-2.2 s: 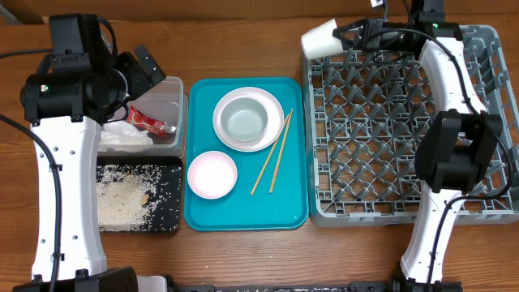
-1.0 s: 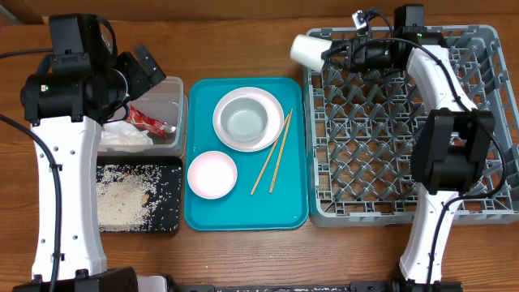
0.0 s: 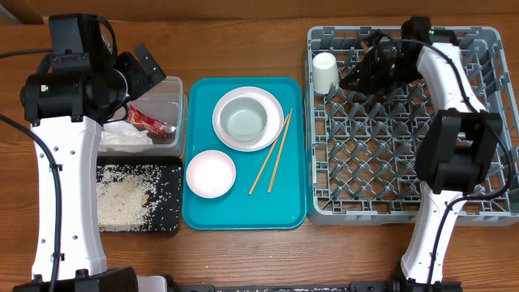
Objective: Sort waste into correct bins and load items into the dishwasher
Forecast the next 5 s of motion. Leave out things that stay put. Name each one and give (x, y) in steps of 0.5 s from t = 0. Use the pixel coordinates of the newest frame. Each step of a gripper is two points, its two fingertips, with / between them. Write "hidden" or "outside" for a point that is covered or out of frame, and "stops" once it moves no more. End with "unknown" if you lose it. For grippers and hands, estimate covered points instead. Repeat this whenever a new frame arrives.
robot's right gripper: (341, 84)/(342, 85) (340, 75)/(342, 75) (280, 123)/(280, 123) (266, 145)/(266, 145) (276, 166)/(276, 166) (272, 157)/(272, 157) (319, 118)/(335, 125) (280, 140)/(290, 145) (274, 144)/(280, 148) (268, 151)/(276, 154) (264, 160)/(270, 163)

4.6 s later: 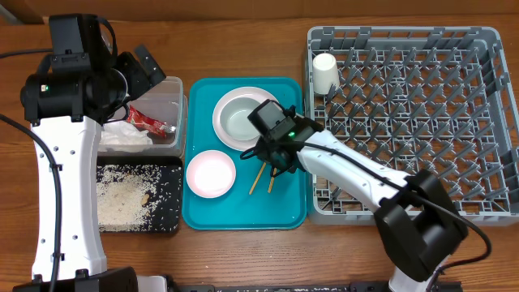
wooden chopstick: (269, 154) (269, 154) (269, 154) (285, 140) (312, 115) (336, 101) (354, 101) (350, 111) (347, 131) stops
robot's right gripper: (266, 153)/(274, 157) (264, 161)/(269, 163) (265, 162)/(268, 163) (272, 160)/(272, 160) (279, 131)/(279, 131) (362, 110)/(362, 110) (354, 114)/(355, 114) (351, 122)/(353, 122) (344, 120)/(351, 119) (291, 126)/(299, 127) (274, 144)/(274, 144)

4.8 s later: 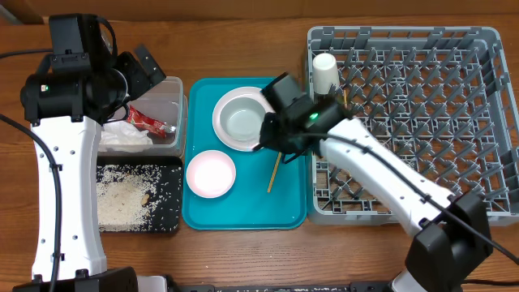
wooden chopstick: (281, 151) (281, 151) (281, 151) (282, 151) (285, 139) (310, 109) (351, 111) (346, 125) (340, 138) (336, 148) (336, 148)
robot's right gripper: (272, 140)/(272, 140) (277, 152)/(283, 154) (276, 154)/(284, 156) (282, 154)/(285, 155) (285, 157)/(285, 157) (315, 102)/(315, 102) (360, 116)/(360, 116) (358, 123)/(358, 123) (349, 131)/(353, 131) (338, 129)/(354, 129) (263, 141)/(273, 136)

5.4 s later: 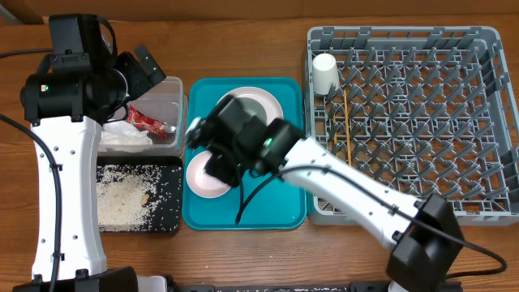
small pink bowl: (211, 174) (211, 174) (211, 174) hidden hidden hidden hidden hidden (250, 122) (325, 69) (331, 67)
robot's right gripper: (208, 174)/(215, 159) (197, 187)/(202, 173) (200, 197)/(204, 185) (200, 199)/(202, 191) (204, 199)/(205, 195) (208, 200)/(209, 197) (208, 198)/(208, 197) (208, 195)/(208, 195) (250, 112)/(250, 112) (346, 62)/(346, 62) (341, 72)/(341, 72)

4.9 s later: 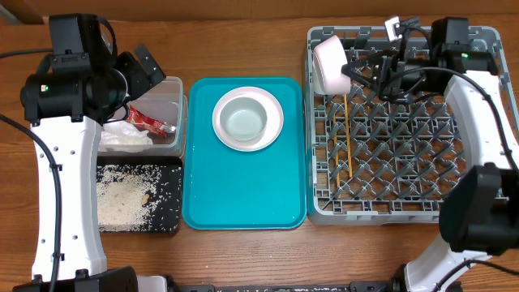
small pink bowl: (332, 66) (326, 78) (331, 84) (349, 86) (347, 93) (339, 93) (332, 94) (335, 95) (343, 101) hidden hidden
robot's right gripper: (342, 72)/(342, 72) (336, 80)/(336, 80) (342, 82)/(342, 82) (359, 81)/(359, 82) (359, 83)/(359, 83) (337, 84)/(337, 84) (344, 83)/(344, 83) (352, 82)/(351, 85) (362, 80)/(363, 88) (381, 66)/(390, 76) (281, 82)/(297, 78)

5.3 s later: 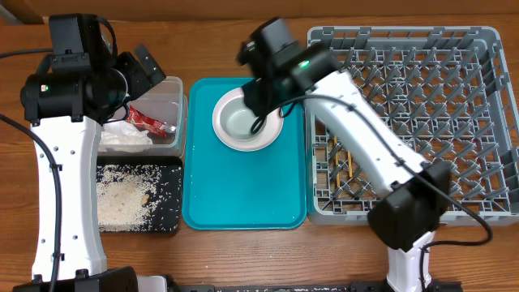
robot's right gripper: (244, 106)/(257, 99) (229, 127)/(237, 121) (234, 136)/(241, 131) (251, 136)/(258, 131) (260, 126)/(268, 120) (242, 124)/(250, 118) (233, 141)/(240, 135) (228, 152)/(234, 145) (228, 152)/(234, 145) (226, 149)/(232, 142) (229, 142)/(235, 134)

